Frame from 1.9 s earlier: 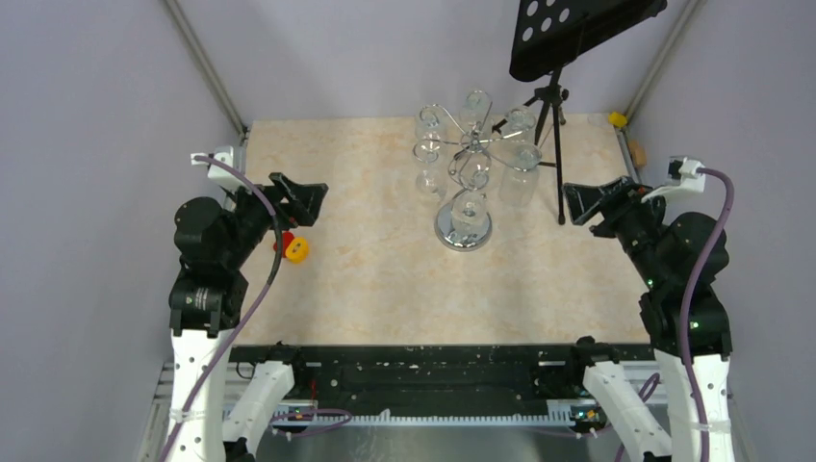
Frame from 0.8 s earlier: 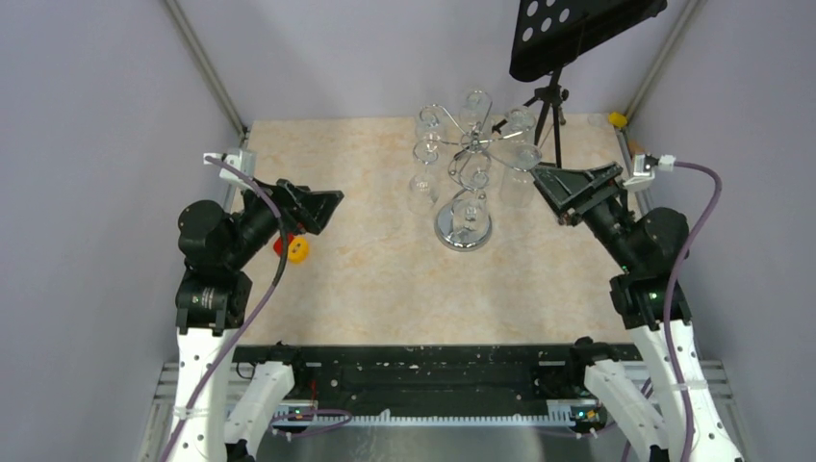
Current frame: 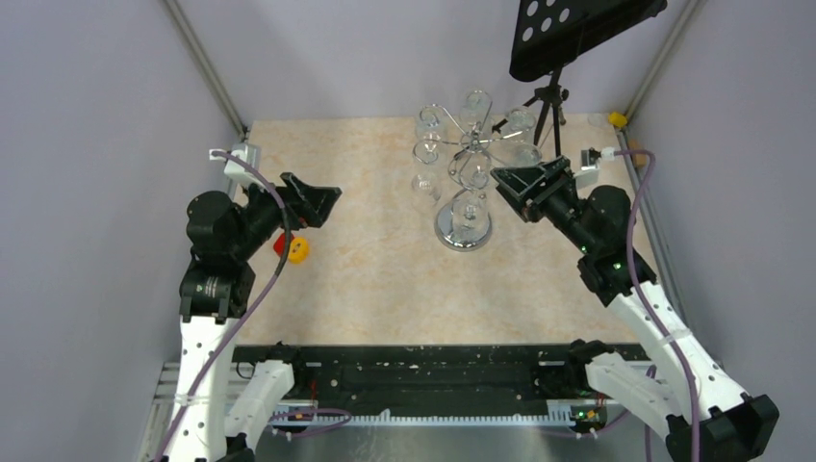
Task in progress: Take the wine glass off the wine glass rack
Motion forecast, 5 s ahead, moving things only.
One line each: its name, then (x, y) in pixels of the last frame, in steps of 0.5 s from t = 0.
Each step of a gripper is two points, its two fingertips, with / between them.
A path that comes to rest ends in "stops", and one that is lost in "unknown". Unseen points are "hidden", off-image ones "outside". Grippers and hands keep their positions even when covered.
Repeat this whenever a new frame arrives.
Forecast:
clear wine glass: (471, 199) (468, 196) (469, 195) (470, 196) (477, 191) (479, 192) (475, 189) (470, 185) (479, 171) (496, 172) (501, 202)
robot's right gripper: (493, 171)/(497, 183) (481, 172)/(481, 173) (483, 172)/(484, 174) (486, 171)/(490, 176) (492, 169)/(492, 169) (492, 169)/(492, 169) (487, 169)/(487, 169) (475, 164)/(475, 164) (492, 151)/(492, 151) (513, 155)/(513, 155) (520, 189)/(520, 189)

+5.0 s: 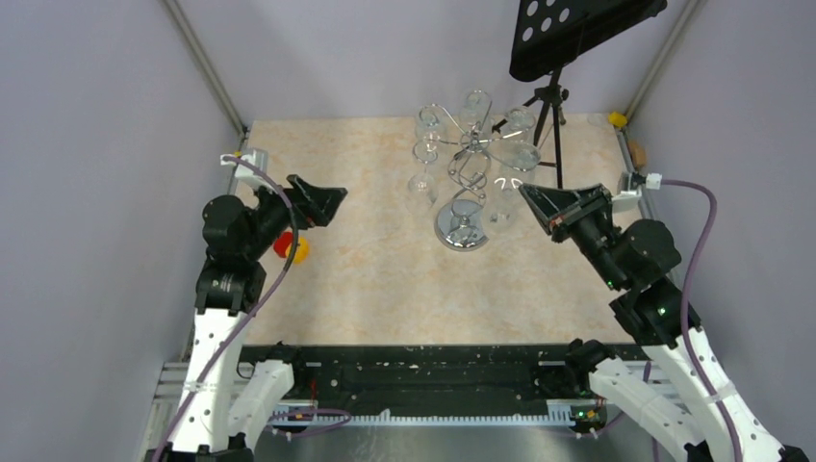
clear wine glass: (504, 199) (462, 252) (452, 254) (442, 257) (436, 253) (414, 216) (395, 192) (385, 182) (371, 184) (359, 180) (361, 145)
robot's left gripper: (319, 188)/(346, 188) (417, 215)/(430, 248) (445, 229)/(453, 262) (451, 245)/(452, 258) (451, 254)/(451, 255) (422, 204)/(423, 204) (388, 163)/(389, 163) (378, 155)/(378, 155) (357, 163)/(357, 163) (335, 164)/(338, 168) (330, 194)/(341, 208)
robot's right gripper: (521, 186)/(521, 186) (479, 226)/(479, 226) (464, 230)/(464, 230) (459, 228)/(459, 228) (458, 224)/(456, 232) (466, 216)/(459, 230) (445, 225)/(429, 232) (438, 220)/(423, 219) (405, 212)/(400, 210) (387, 201)/(387, 201) (377, 168)/(377, 167)

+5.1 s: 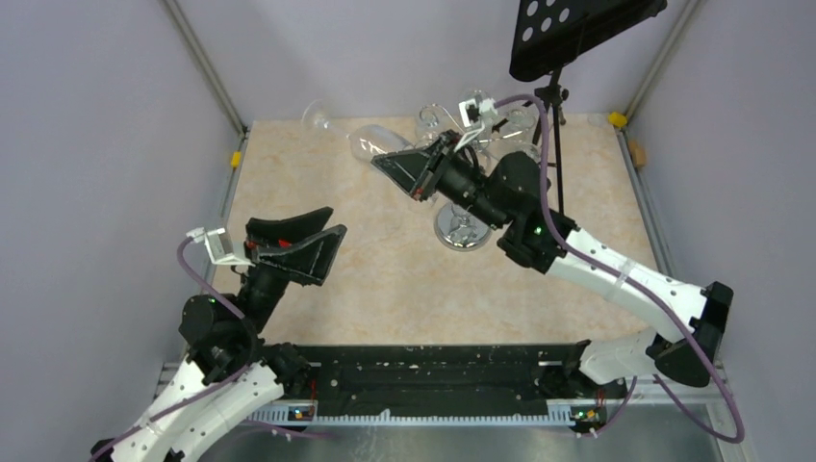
clear wine glass: (362, 138) (345, 180) hidden (386, 219) (387, 217) stops
robot's left gripper: (333, 207)/(346, 224) (309, 216)/(332, 231) (286, 218)/(314, 223) (264, 226)/(295, 220) (267, 228)/(298, 222) (268, 227)/(299, 222) (267, 226)/(298, 221) (267, 225)/(303, 220) (316, 212)/(350, 217) (379, 159)/(410, 162) (401, 147)/(418, 144)
robot's right gripper: (376, 159)/(377, 158) (342, 187)/(344, 186) (366, 236)/(367, 235) (382, 233)/(383, 233) (377, 231)/(380, 229) (372, 220)/(382, 213) (363, 207)/(378, 195) (342, 180)/(361, 167) (382, 169)/(398, 157) (446, 204)/(460, 191) (452, 223)/(461, 215)

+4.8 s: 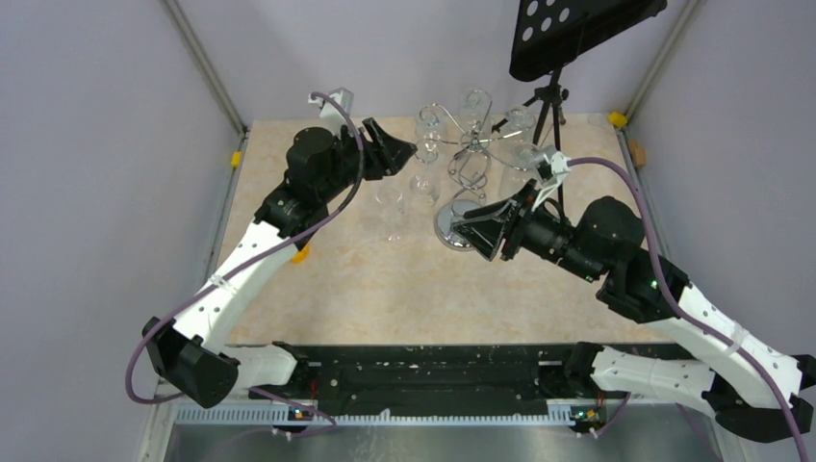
clear wine glass: (427, 172) (427, 172) (427, 172) (430, 172) (433, 172) (426, 174) (426, 173) (428, 170) (420, 169) (414, 166) (408, 161)
robot's left gripper: (398, 148)/(415, 145) (405, 149)/(420, 147) (412, 154)/(422, 151) (420, 156)/(423, 155) (417, 156)/(423, 153) (416, 161)/(423, 156) (413, 163)/(420, 156) (415, 156)/(417, 154) (412, 153)/(412, 153) (408, 149)/(408, 149) (406, 140)/(406, 140)
robot's right gripper: (454, 223)/(463, 214) (449, 223)/(455, 216) (438, 228)/(442, 222) (437, 231)/(440, 226) (436, 235)/(439, 229) (437, 232)/(439, 227) (436, 232)/(439, 227) (437, 230)/(440, 225) (441, 226)/(444, 222) stops

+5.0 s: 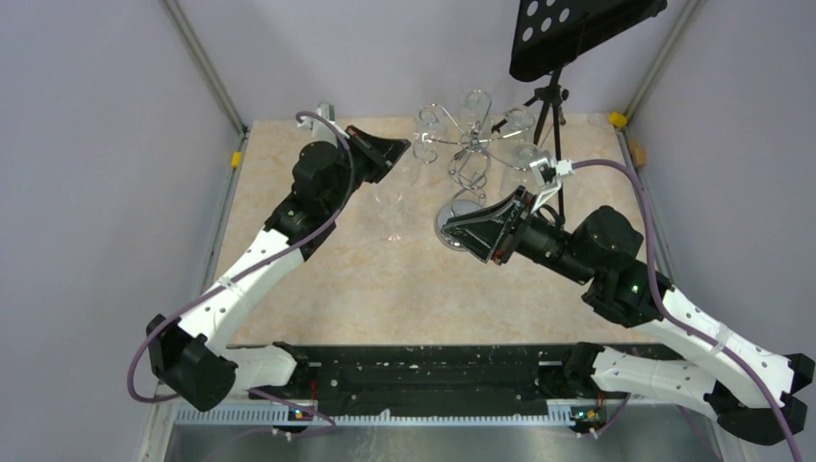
clear wine glass: (408, 161) (411, 158) (425, 163) (433, 167) (434, 169) (425, 180) (413, 201) (408, 221) (411, 231) (426, 223) (441, 215)
robot's left gripper: (406, 140)/(406, 140) (412, 134)/(412, 134) (424, 139)/(424, 139) (432, 143)/(432, 143) (424, 148)/(424, 148) (414, 165)/(414, 165) (395, 185)/(395, 185) (387, 211)/(387, 211) (387, 220)/(387, 220) (383, 225)/(381, 213) (388, 226)/(388, 216)
robot's right gripper: (444, 225)/(447, 221) (444, 225)/(447, 221) (444, 224)/(448, 220) (443, 226)/(450, 218) (443, 226)/(453, 214) (458, 219)/(475, 204) (431, 238)/(445, 210) (406, 247)/(414, 222) (394, 234)/(395, 229) (395, 226)/(396, 224) (447, 191)/(448, 189)

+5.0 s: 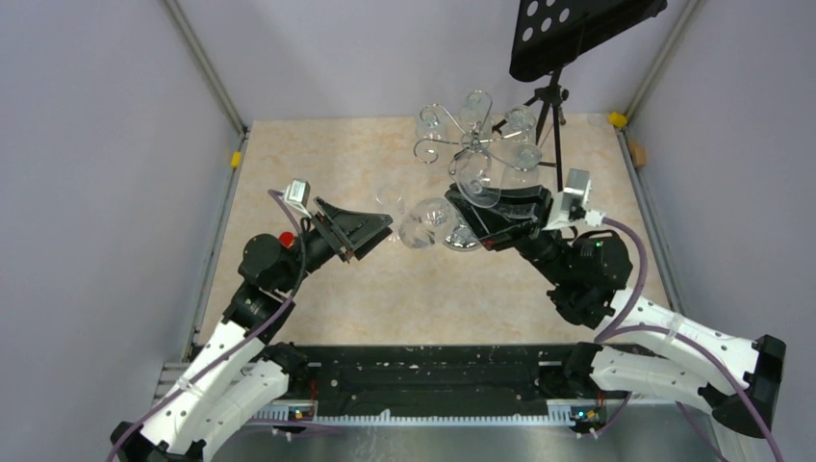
clear wine glass: (442, 213) (442, 208) (439, 205) (437, 205) (433, 210) (429, 206) (417, 185) (400, 162) hidden (340, 212) (352, 218)
robot's left gripper: (390, 226)/(390, 216) (394, 222)/(385, 221) (394, 221)/(380, 221) (392, 223)/(380, 223) (395, 228)/(391, 227) (390, 226)/(390, 226) (385, 212)/(385, 213) (350, 165)/(350, 166) (319, 178)/(319, 178) (348, 214)/(348, 214) (359, 219)/(359, 219)
robot's right gripper: (451, 188)/(452, 187) (460, 179)/(460, 177) (459, 176)/(460, 175) (461, 181)/(461, 180) (462, 188)/(462, 186) (462, 187)/(462, 186) (442, 210)/(443, 189) (445, 224)/(447, 193) (475, 191)/(491, 178) (519, 188)/(538, 187) (518, 195)/(537, 195)

